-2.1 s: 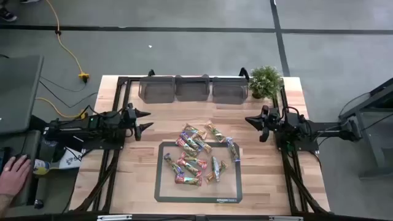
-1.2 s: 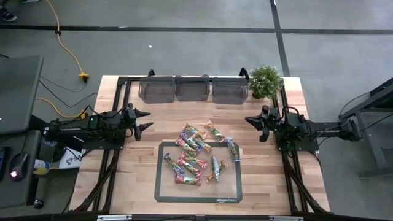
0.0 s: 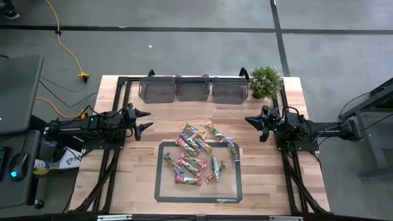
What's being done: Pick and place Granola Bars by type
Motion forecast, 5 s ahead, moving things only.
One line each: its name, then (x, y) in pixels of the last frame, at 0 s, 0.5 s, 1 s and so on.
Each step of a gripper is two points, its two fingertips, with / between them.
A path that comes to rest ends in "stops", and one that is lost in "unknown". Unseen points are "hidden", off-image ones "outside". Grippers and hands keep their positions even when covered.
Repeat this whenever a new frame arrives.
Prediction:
robot's right gripper: (245, 119)/(245, 119) (246, 117)/(246, 117) (251, 114)/(251, 114) (254, 97)/(255, 94) (240, 95)/(245, 88) (237, 111)/(243, 107) (224, 138)/(230, 135) (215, 160)/(219, 158) (213, 163)/(217, 161) (203, 158)/(205, 154) (209, 149)/(213, 143)

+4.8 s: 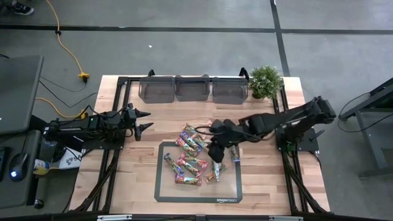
robot's right gripper: (206, 148)/(209, 142) (212, 156)/(217, 151) (215, 154)/(221, 150) (212, 160)/(221, 155) (209, 168)/(220, 163) (206, 165)/(216, 161) (209, 166)/(219, 161) (211, 166)/(219, 162) (212, 164)/(217, 162) stops

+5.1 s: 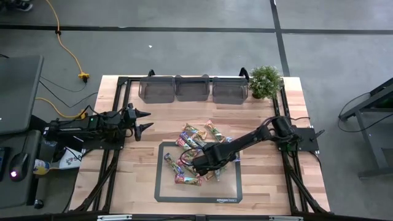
silver granola bar: (216, 168) (212, 162) hidden hidden (225, 87) (226, 85) (225, 86) (221, 89) (220, 90) (223, 91) (223, 91)
robot's right gripper: (213, 164)/(215, 163) (205, 153)/(207, 152) (195, 124)/(196, 124) (201, 91)/(203, 91) (222, 77)/(223, 77) (230, 72)/(231, 71) (222, 80)/(223, 80) (218, 82)/(219, 82) (216, 85)/(218, 85) (216, 87)/(219, 85) (215, 81)/(220, 80)

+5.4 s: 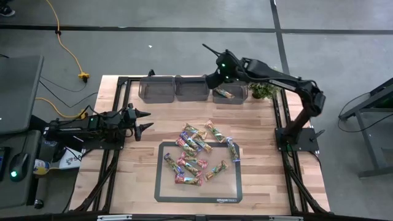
robot's right gripper: (212, 78)/(217, 76) (202, 112)/(205, 107) (205, 143)/(205, 136) (214, 164)/(213, 158) (216, 176)/(214, 170) (213, 177)/(209, 167) (214, 178)/(209, 169) (215, 181)/(212, 172) (214, 180)/(212, 173) stops

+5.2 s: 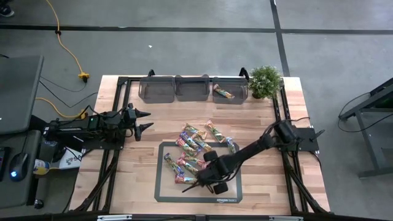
orange and green granola bar: hidden hidden hidden hidden hidden hidden (235, 77) (231, 88) (227, 91) (225, 91) (223, 91)
robot's right gripper: (212, 176)/(211, 173) (210, 175)/(209, 173) (201, 179)/(200, 176) (174, 159)/(174, 157) (172, 98)/(174, 96) (203, 68)/(205, 67) (228, 68)/(230, 68) (226, 84)/(228, 83) (223, 87)/(225, 86) (221, 88)/(224, 87) (216, 78)/(221, 77)

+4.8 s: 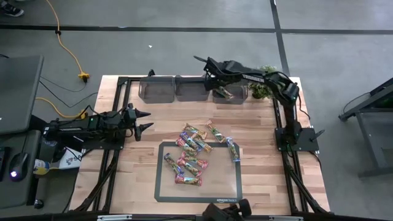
robot's right gripper: (217, 84)/(222, 82) (209, 72)/(214, 71) (193, 95)/(196, 93) (202, 126)/(206, 123) (226, 136)/(232, 135) (229, 144)/(236, 142) (228, 148)/(236, 144) (231, 149)/(239, 146) (232, 151)/(239, 147) (229, 149)/(236, 145) (228, 151)/(235, 147)

